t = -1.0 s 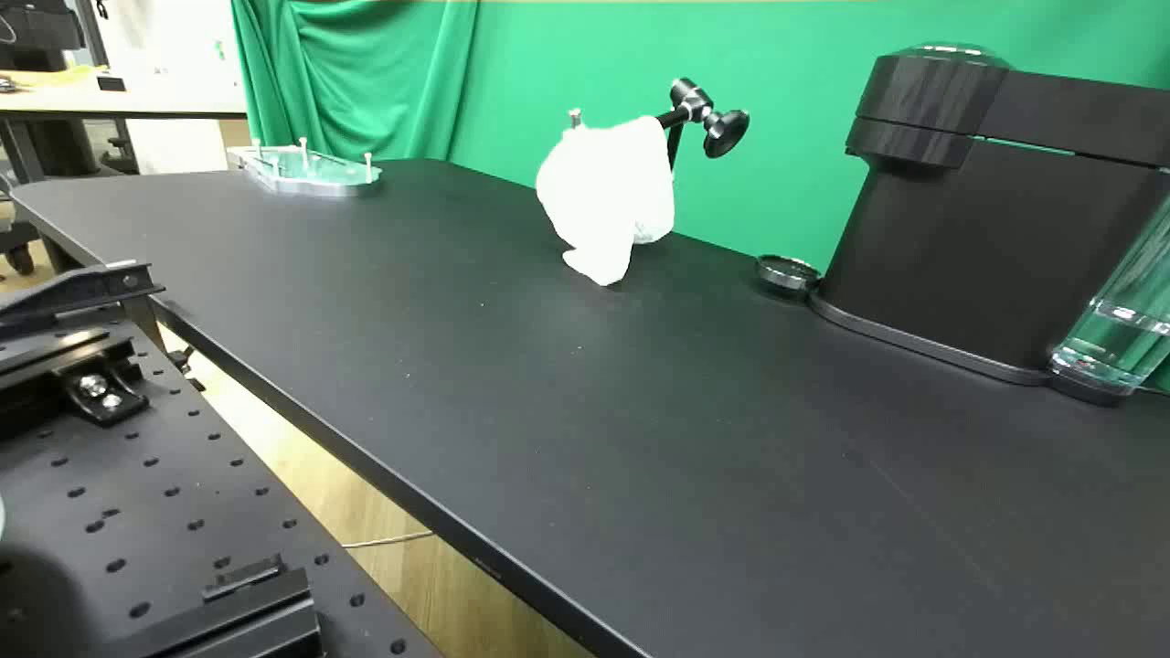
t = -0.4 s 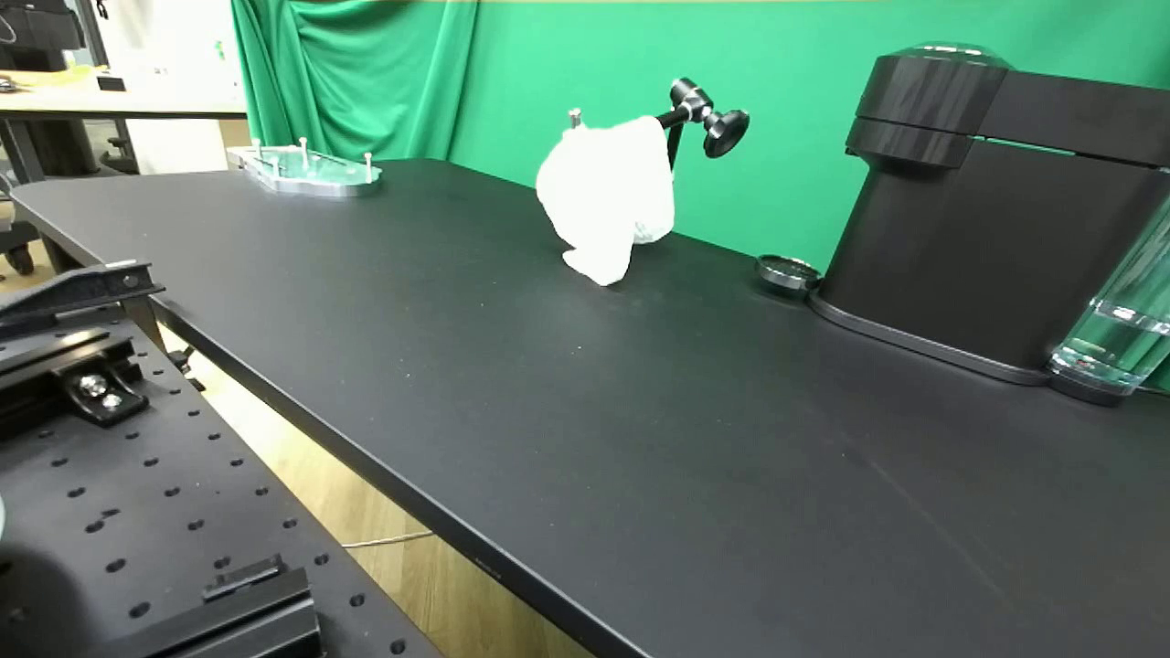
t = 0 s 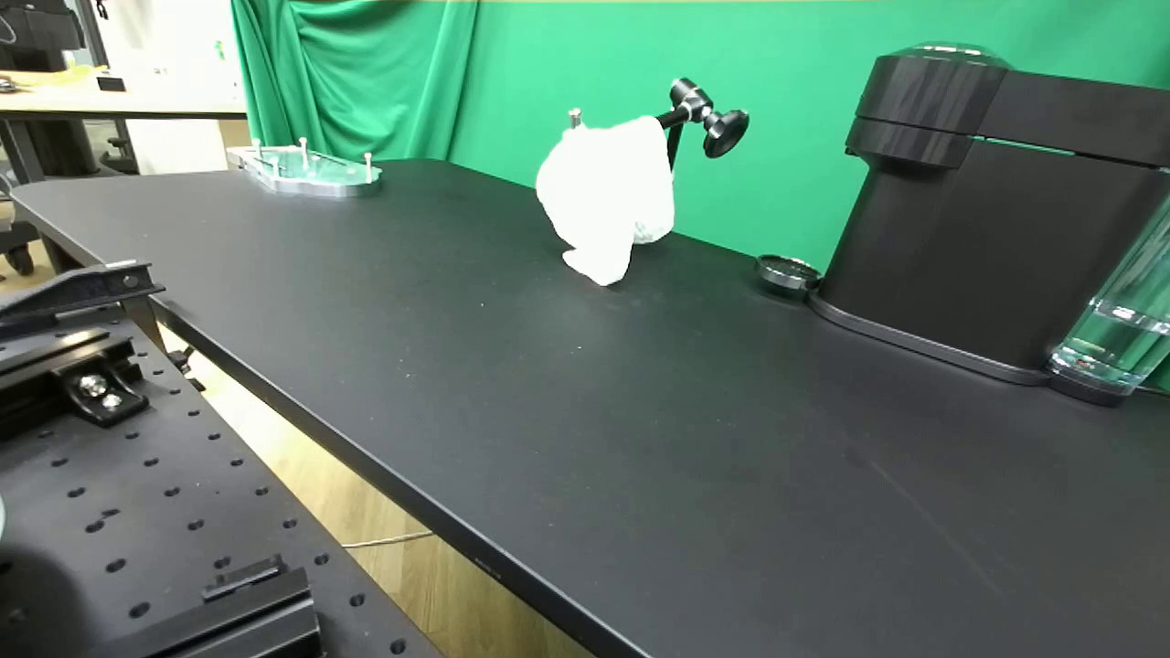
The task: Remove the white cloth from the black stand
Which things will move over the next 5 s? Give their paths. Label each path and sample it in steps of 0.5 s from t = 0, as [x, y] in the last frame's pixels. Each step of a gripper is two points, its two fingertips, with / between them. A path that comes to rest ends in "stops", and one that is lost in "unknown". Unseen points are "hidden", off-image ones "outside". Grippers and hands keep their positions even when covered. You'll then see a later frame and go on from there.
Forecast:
white cloth: [605, 194] [605, 194] [605, 194] [605, 194] [605, 194] [605, 194] [607, 195] [610, 197] [620, 222] [634, 260] [649, 297]
black robot gripper: outside outside outside [541, 91]/[625, 115] [556, 125]/[630, 133] [571, 159]/[635, 151] [588, 172]/[631, 163] [606, 175]/[622, 172] [617, 180]/[636, 180] [623, 187]/[659, 186] [629, 194]/[683, 192]

